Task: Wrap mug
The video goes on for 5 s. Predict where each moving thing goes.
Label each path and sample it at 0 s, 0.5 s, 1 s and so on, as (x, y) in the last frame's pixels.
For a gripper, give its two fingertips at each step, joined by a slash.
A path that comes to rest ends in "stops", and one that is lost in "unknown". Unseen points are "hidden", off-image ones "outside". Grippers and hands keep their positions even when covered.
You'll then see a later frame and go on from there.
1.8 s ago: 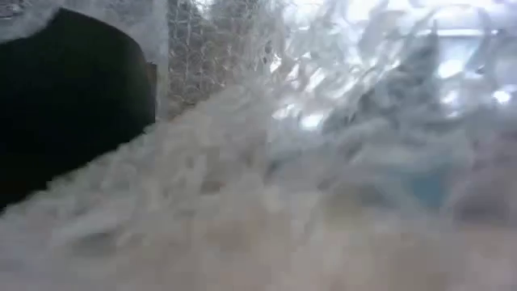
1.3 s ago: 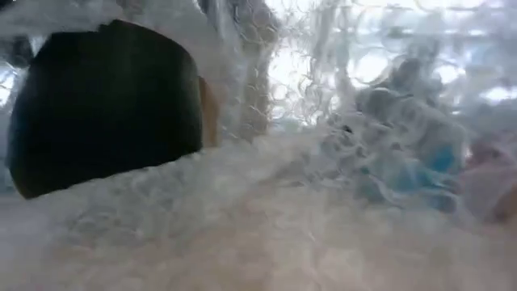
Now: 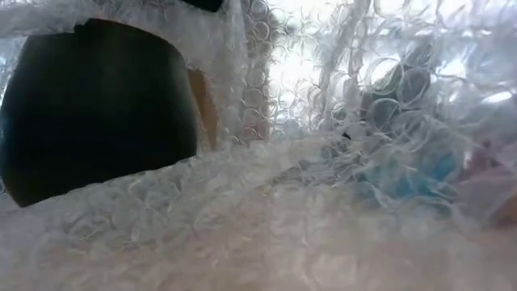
black mug: (99, 121) (99, 121) (137, 127) (139, 127) (142, 128) (146, 128) (150, 129) (154, 129) (154, 129) (153, 129) (148, 129)
bubble wrap sheet: (271, 158) (271, 158) (263, 162) (263, 162) (263, 162) (246, 159) (226, 156) (206, 154) (158, 137) (142, 131) (126, 120)
left gripper: (213, 11)/(221, 6) (258, 10)/(267, 5) (258, 31)/(265, 24) (258, 30)/(265, 24) (258, 30)/(265, 24) (240, 28)/(247, 22) (217, 26)/(224, 19) (195, 24)/(202, 17) (166, 34)/(174, 26) (141, 41)/(151, 33) (119, 38)/(128, 30)
right gripper: outside outside outside outside (476, 49)/(501, 69) (441, 39)/(461, 53) (397, 27)/(412, 33) (354, 15)/(363, 14) (302, 23)/(311, 21) (242, 32)/(254, 35) (200, 27)/(212, 31)

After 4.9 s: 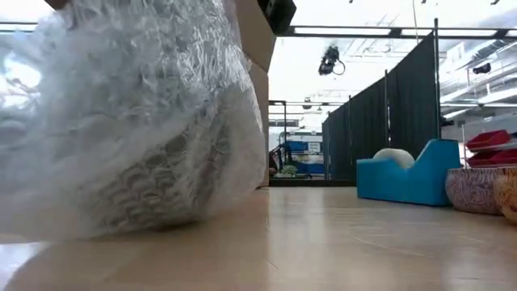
black mug: (150, 129) (140, 129) (145, 129) (264, 134) stops
bubble wrap sheet: (129, 121) (113, 113) (117, 113) (331, 162) (331, 166) (329, 171) (326, 176) (323, 182) (332, 169) (337, 160) (339, 158)
left gripper: (125, 39)/(135, 31) (93, 36)/(103, 28) (73, 39)/(82, 29) (202, 129)/(208, 120) (202, 128)/(208, 118) (234, 100)/(242, 91) (267, 72)/(275, 63) (299, 44)/(308, 36) (308, 44)/(328, 25) (317, 46)/(341, 28) (323, 46)/(345, 34)
right gripper: (206, 28)/(218, 32) (178, 20)/(190, 24) (166, 20)/(178, 24) (272, 32)/(284, 32) outside outside outside (468, 130)/(480, 133) (415, 74)/(426, 76) (387, 37)/(397, 41) (375, 21)/(385, 27)

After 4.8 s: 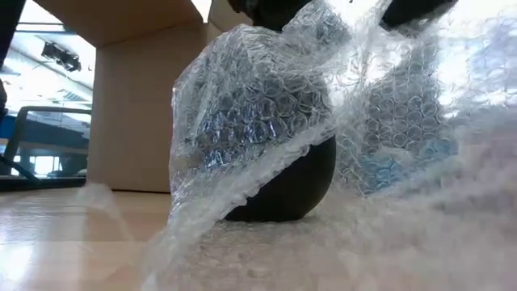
bubble wrap sheet: (339, 158) (339, 158) (339, 157) (339, 155) (339, 155) (339, 153) (337, 150) (333, 144) (338, 137) (351, 134) (359, 137)
left gripper: (323, 47)/(346, 36) (322, 44)/(344, 32) (321, 41)/(341, 27) (309, 32)/(325, 19) (280, 28)/(289, 21) (270, 38)/(279, 31) (258, 43)/(268, 37) (251, 49)/(262, 44) (241, 58)/(253, 54) (235, 66)/(248, 62) (223, 69)/(235, 65)
right gripper: (380, 23)/(390, 29) (367, 19)/(377, 25) (361, 14)/(370, 21) (376, 12)/(388, 19) outside outside outside outside outside outside outside

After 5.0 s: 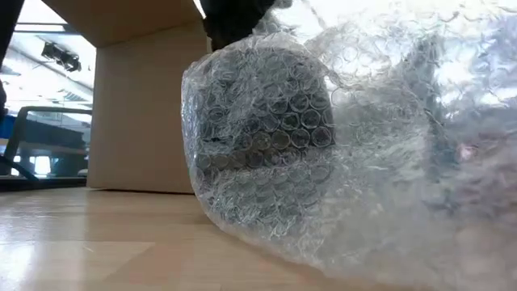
black mug: (264, 134) (264, 134) (264, 134) (264, 134) (264, 134) (264, 134) (264, 134) (264, 134) (256, 134) (243, 132) (236, 130)
bubble wrap sheet: (359, 137) (359, 137) (359, 137) (359, 137) (359, 137) (359, 137) (359, 137) (353, 135) (342, 135) (320, 135) (309, 133)
left gripper: (223, 69)/(235, 65) (216, 66)/(227, 62) (216, 66)/(227, 62) (216, 67)/(227, 62) (215, 68)/(226, 64) (214, 69)/(225, 65) (215, 69)/(226, 65) (225, 56)/(238, 50) (228, 49)/(238, 44) (220, 47)/(232, 40) (211, 45)/(223, 38)
right gripper: outside outside outside outside outside outside (386, 2)/(393, 7) outside (352, 34)/(359, 43) (305, 12)/(313, 15) (300, 2)/(308, 5)

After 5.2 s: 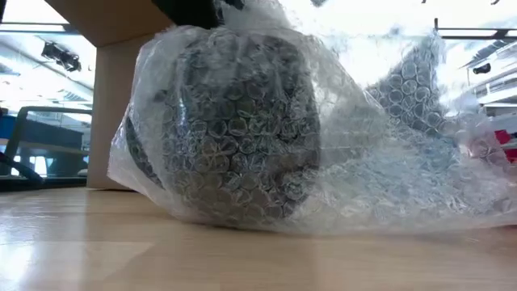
black mug: (234, 129) (239, 130) (239, 130) (243, 130) (263, 130) (295, 131) (312, 133) (317, 135) (322, 137) (331, 140) (331, 140)
bubble wrap sheet: (307, 131) (307, 129) (307, 129) (310, 131) (328, 134) (359, 134) (373, 133) (375, 132) (380, 132) (384, 136) (384, 136)
left gripper: (207, 44)/(220, 37) (204, 39)/(218, 29) (175, 16)/(191, 5) (147, 18)/(160, 8) (150, 44)/(157, 34) (208, 97)/(216, 80) (238, 120)/(249, 97) (249, 124)/(262, 96) (258, 125)/(271, 100) (260, 129)/(273, 105) (258, 130)/(271, 107)
right gripper: (313, 2)/(320, 6) (307, 8)/(315, 12) (231, 10)/(288, 26) (247, 29)/(287, 43) (283, 54)/(318, 59) (293, 63)/(319, 66) (293, 70)/(315, 72) (288, 75)/(309, 77) (290, 74)/(311, 76) (294, 55)/(312, 57) (326, 36)/(343, 38)

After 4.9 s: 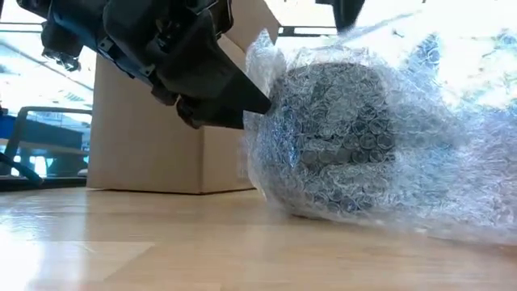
black mug: (331, 140) (331, 140) (327, 137) (330, 140) (330, 140) (318, 142) stops
bubble wrap sheet: (384, 136) (384, 136) (384, 133) (388, 137) (388, 137) (384, 147) (384, 147) (384, 145) stops
left gripper: (258, 130)/(271, 107) (258, 130)/(271, 107) (258, 129)/(271, 106) (260, 129)/(273, 107) (260, 129)/(273, 107) (255, 74)/(258, 50) (252, 49)/(254, 32) (257, 46)/(261, 35) (275, 64)/(281, 55) (279, 68)/(281, 64) (257, 80)/(266, 72)
right gripper: (339, 34)/(347, 32) (271, 44)/(323, 66) (258, 58)/(297, 73) (321, 48)/(330, 49) (398, 39)/(410, 40) (352, 79)/(369, 89) (345, 87)/(361, 98) (347, 86)/(362, 95) (347, 83)/(363, 91) (347, 34)/(362, 36) outside

